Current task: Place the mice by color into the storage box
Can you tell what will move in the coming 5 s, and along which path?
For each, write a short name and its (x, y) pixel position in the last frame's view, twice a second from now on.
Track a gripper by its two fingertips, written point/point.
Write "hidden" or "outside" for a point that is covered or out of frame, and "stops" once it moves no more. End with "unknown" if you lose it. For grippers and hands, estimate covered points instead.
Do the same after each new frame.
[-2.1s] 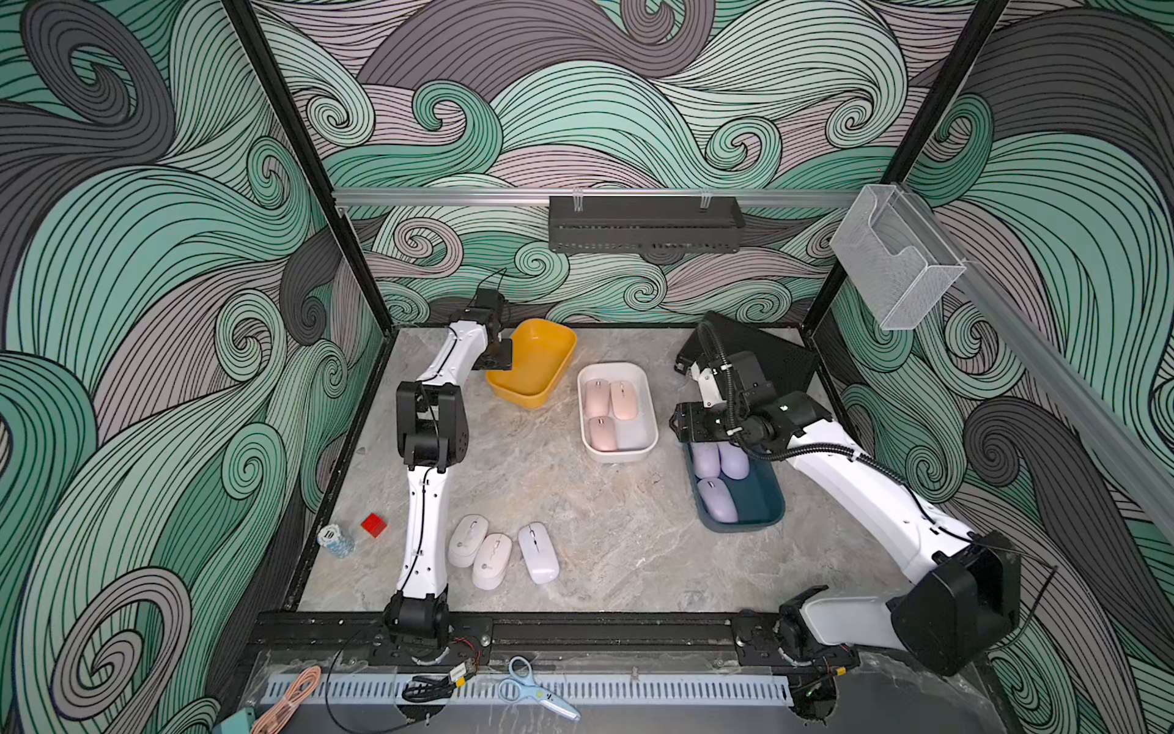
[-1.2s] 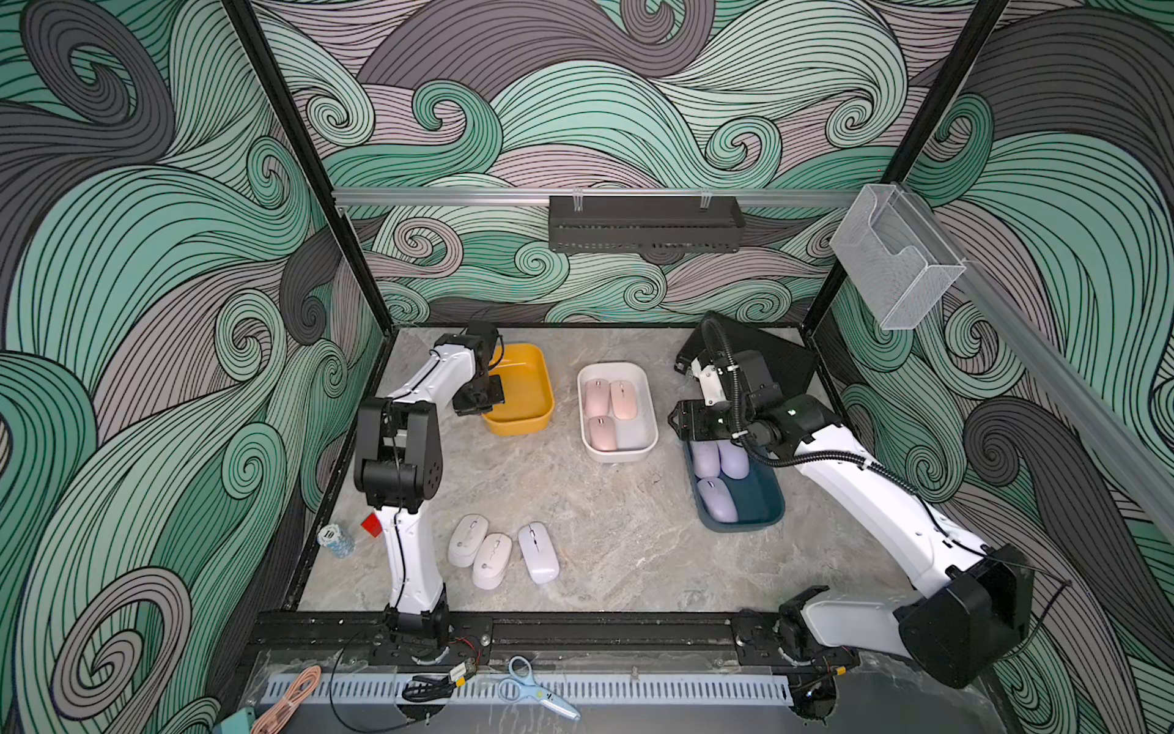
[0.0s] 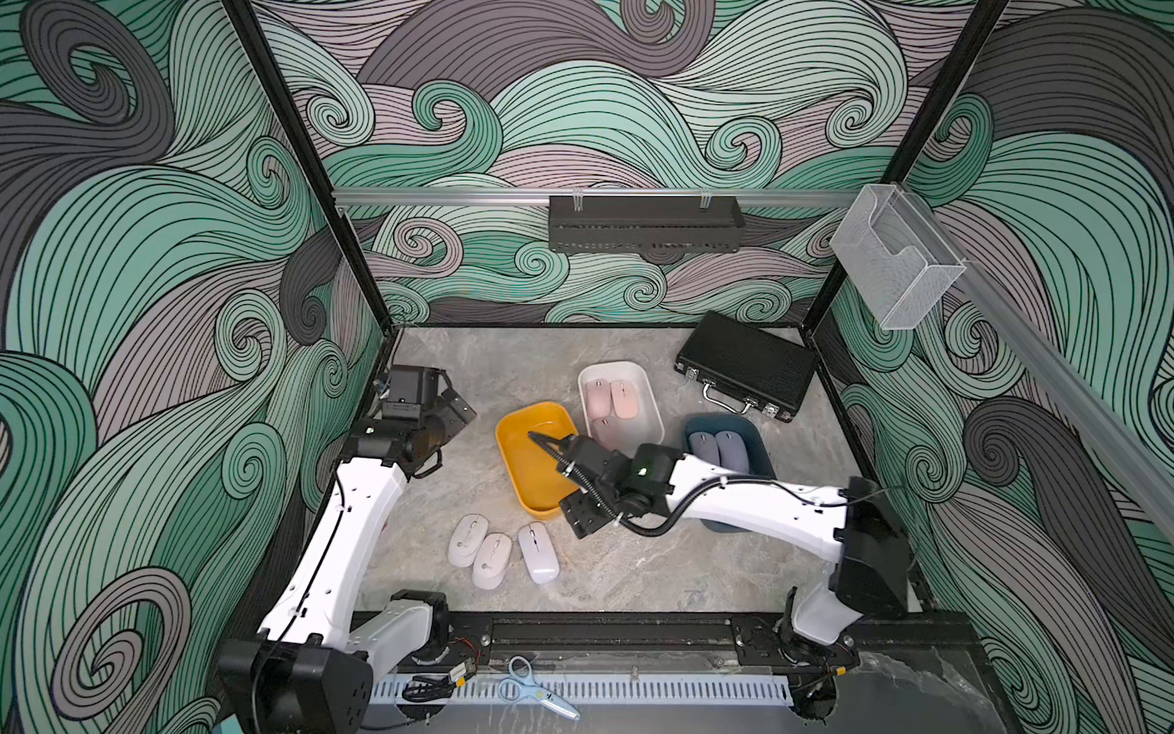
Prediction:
white mouse: (537, 552) (537, 552) (539, 552) (552, 554) (550, 497) (541, 448) (531, 455) stops
robot's left gripper: (425, 444)/(464, 409) (408, 457)/(431, 415) (414, 454)/(433, 412) (413, 453)/(432, 411) (418, 450)/(436, 409) (421, 448)/(438, 408) (423, 450)/(440, 410) (422, 458)/(441, 419) (464, 503)/(498, 473) (477, 551)/(526, 533) (471, 588)/(517, 572)
robot's right gripper: (569, 517)/(601, 497) (524, 559)/(560, 529) (527, 566)/(556, 542) (538, 566)/(560, 547) (537, 516)/(561, 497) (529, 453)/(550, 442) (517, 459)/(538, 448) (516, 462)/(542, 448) (546, 429)/(582, 409) (636, 435)/(682, 418) (650, 427)/(698, 413)

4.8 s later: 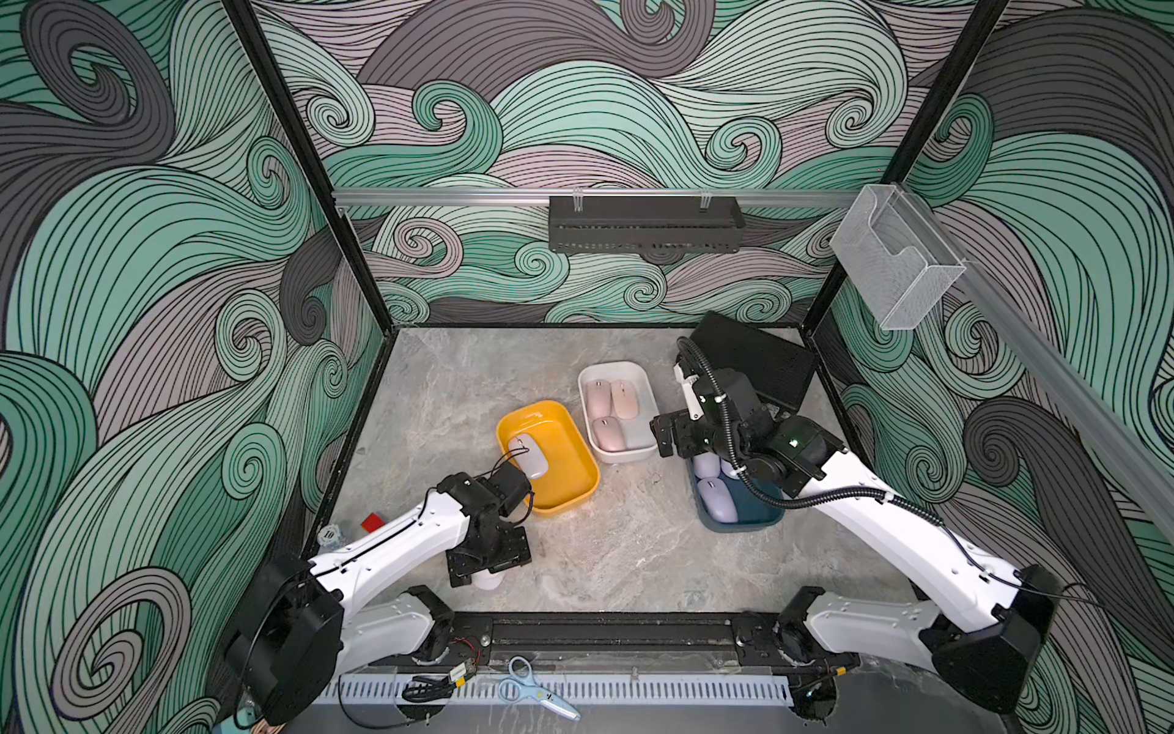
white mouse: (492, 560) (500, 558) (502, 556) (504, 553) (537, 494) (560, 444) stops
robot's left gripper: (473, 581)/(520, 564) (487, 580)/(532, 565) (484, 561)/(523, 554) (489, 556)/(517, 554) (515, 499)/(544, 496) (548, 445)/(573, 438) (548, 443)/(570, 433) (548, 443)/(567, 432) (545, 440)/(572, 426) (517, 402)/(547, 386) (438, 531)/(480, 502)

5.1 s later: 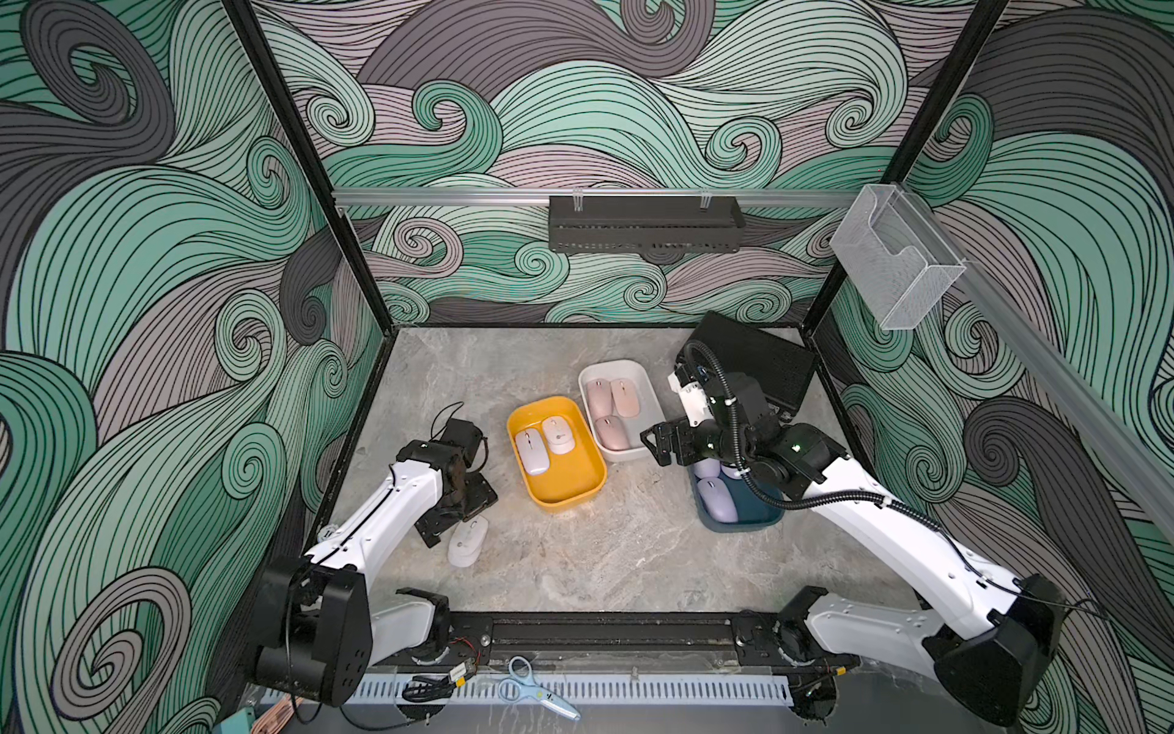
white mouse: (468, 539) (473, 539) (484, 532) (477, 517) (528, 485) (580, 453) (580, 468) (577, 476) (574, 477) (573, 477) (563, 473)
robot's left gripper: (440, 536)/(483, 507) (461, 558)/(502, 536) (470, 549)/(502, 537) (466, 531)/(493, 520) (507, 486)/(533, 474) (572, 464)/(593, 451) (569, 482)/(590, 468) (566, 494)/(592, 479) (560, 468)/(592, 456) (516, 487)/(535, 480) (516, 461)/(517, 461)

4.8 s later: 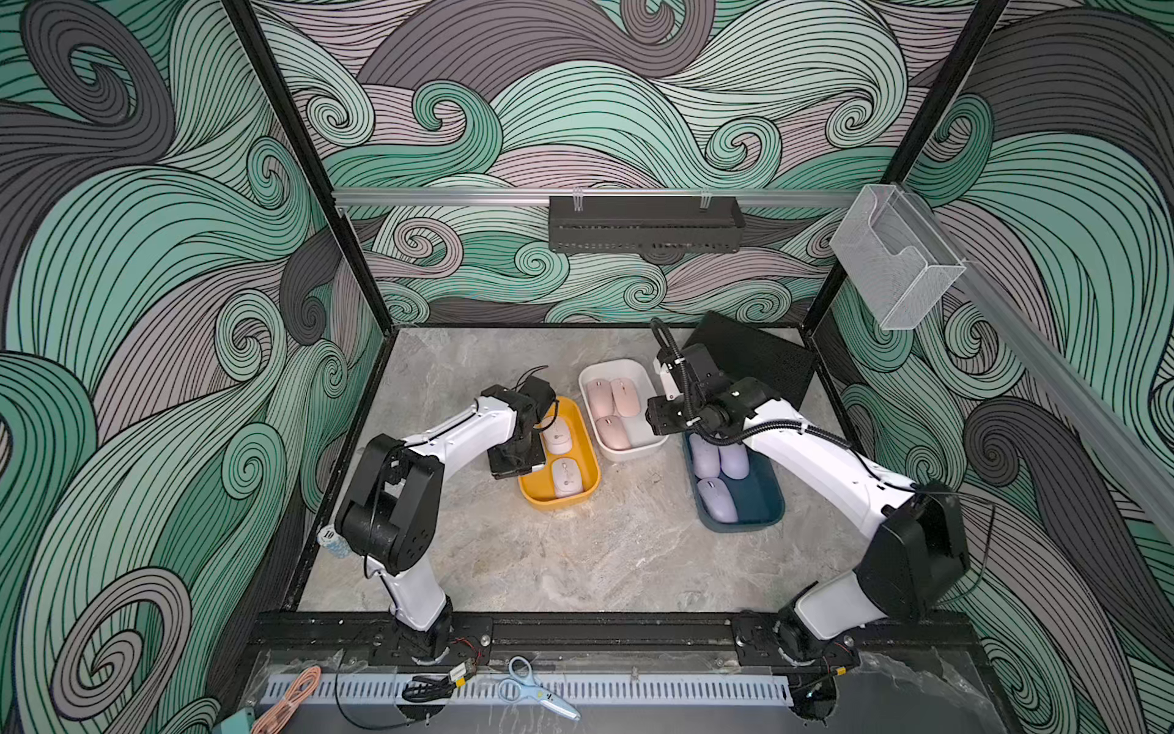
yellow tray: (554, 450) (543, 438) (534, 431) (526, 429) (518, 428) stops
white tray: (624, 409) (624, 409) (619, 411) (610, 414) (601, 418) (597, 426) stops
dark teal tray: (734, 473) (734, 473) (734, 473) (734, 473) (734, 473) (734, 473) (734, 473) (734, 473) (718, 468) (698, 459) (682, 442)
white mouse: (532, 446) (527, 432) (521, 423) (513, 422) (505, 420) stops
white mouse: (558, 435) (555, 423) (551, 416) (544, 414) (537, 413) stops
white mouse: (567, 477) (555, 464) (545, 456) (538, 455) (531, 453) stops
pink mouse: (600, 396) (600, 396) (596, 398) (587, 402) (579, 405) (575, 412) stops
pink mouse: (626, 396) (626, 396) (622, 398) (614, 402) (606, 405) (602, 413) stops
pink mouse: (613, 433) (613, 433) (608, 435) (597, 438) (587, 442) (579, 450) stops
purple mouse: (704, 455) (704, 455) (704, 455) (704, 455) (704, 455) (704, 455) (704, 455) (704, 455) (695, 448) (682, 440) (663, 425)
purple mouse: (732, 455) (732, 455) (732, 455) (732, 455) (732, 455) (732, 455) (732, 455) (732, 455) (723, 452) (710, 445) (691, 429)
purple mouse: (717, 499) (717, 499) (717, 499) (717, 499) (717, 499) (717, 499) (717, 499) (717, 499) (700, 492) (679, 483) (663, 465)
robot's left gripper: (517, 474)/(518, 473) (506, 455)/(507, 455) (488, 443)/(489, 443) (466, 445)/(488, 446) (441, 410)/(468, 408) (448, 412)/(474, 409) (453, 413)/(481, 410) (484, 409)/(523, 406) (494, 405)/(531, 402) stops
robot's right gripper: (647, 417)/(670, 412) (646, 399)/(667, 396) (643, 411)/(662, 408) (644, 418)/(655, 417) (636, 429)/(639, 429) (630, 443)/(632, 443) (622, 438)/(647, 438) (733, 456)/(773, 468) (744, 475)/(771, 488) (726, 471)/(735, 474) (713, 444)/(716, 445)

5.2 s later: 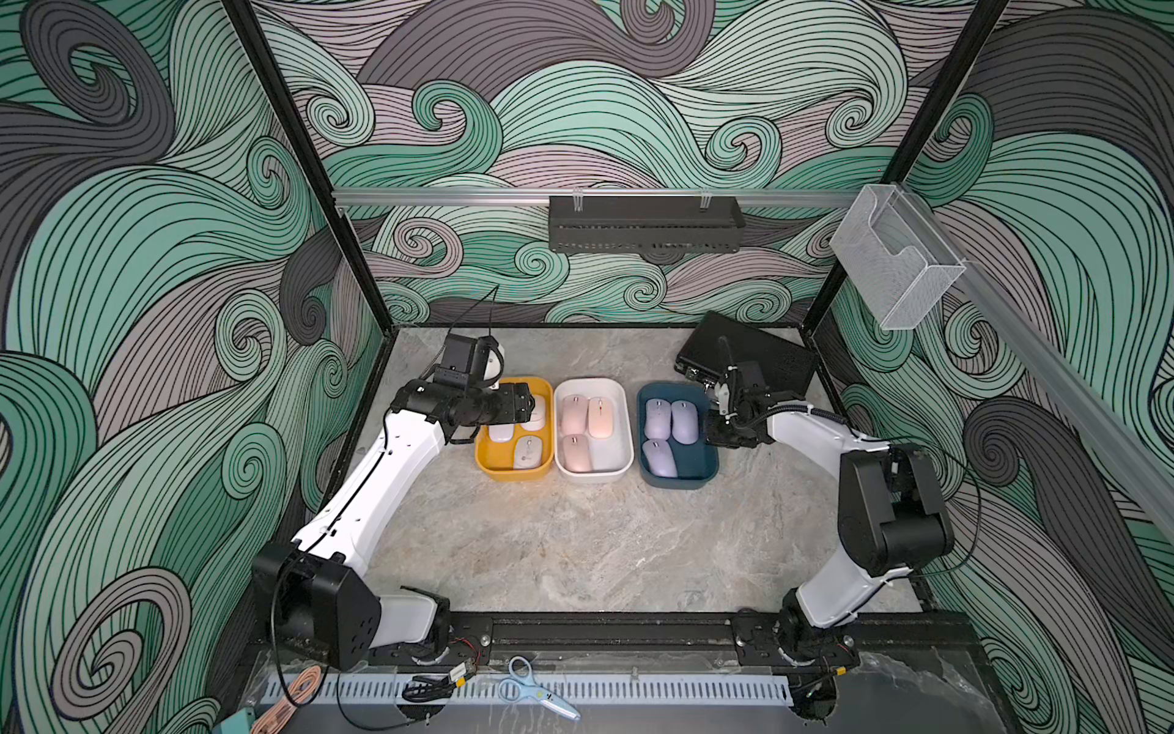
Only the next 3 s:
robot's left gripper: (496, 407)/(534, 404) (495, 407)/(533, 404) (456, 386)/(509, 384) (407, 430)/(454, 419) (411, 430)/(454, 419) stops
robot's right gripper: (708, 437)/(710, 438) (691, 426)/(701, 427) (701, 377)/(745, 381) (716, 407)/(762, 402) (728, 426)/(772, 426) stops

